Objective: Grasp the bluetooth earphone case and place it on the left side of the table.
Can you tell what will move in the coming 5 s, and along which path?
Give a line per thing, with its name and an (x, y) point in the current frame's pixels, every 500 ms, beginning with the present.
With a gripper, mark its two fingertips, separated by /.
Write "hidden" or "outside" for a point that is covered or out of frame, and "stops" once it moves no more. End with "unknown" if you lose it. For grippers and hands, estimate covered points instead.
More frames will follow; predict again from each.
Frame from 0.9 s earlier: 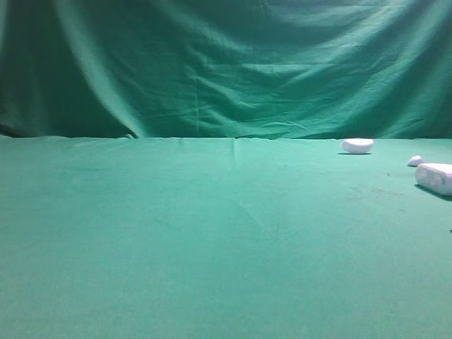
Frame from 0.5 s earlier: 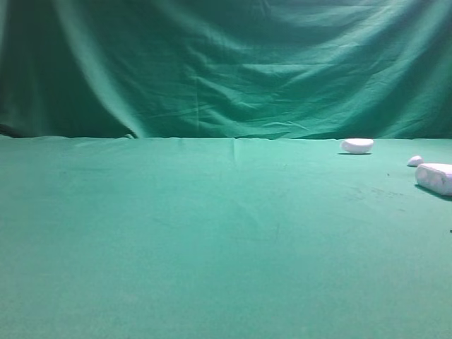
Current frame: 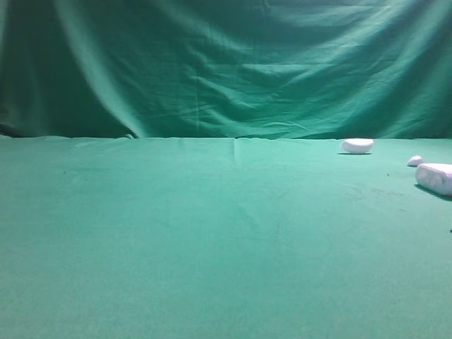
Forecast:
white earphone case: (437, 179) (437, 179) (437, 179) (437, 179) (437, 179) (440, 179) (358, 174) (187, 162) (29, 153) (19, 174) (19, 174)
black robot gripper: outside outside outside outside (432, 122)/(451, 122) (424, 168)/(451, 167) (336, 186)/(373, 184) (162, 174)/(209, 171) (2, 164)/(58, 161) (6, 130)/(61, 133) (24, 11)/(52, 16)

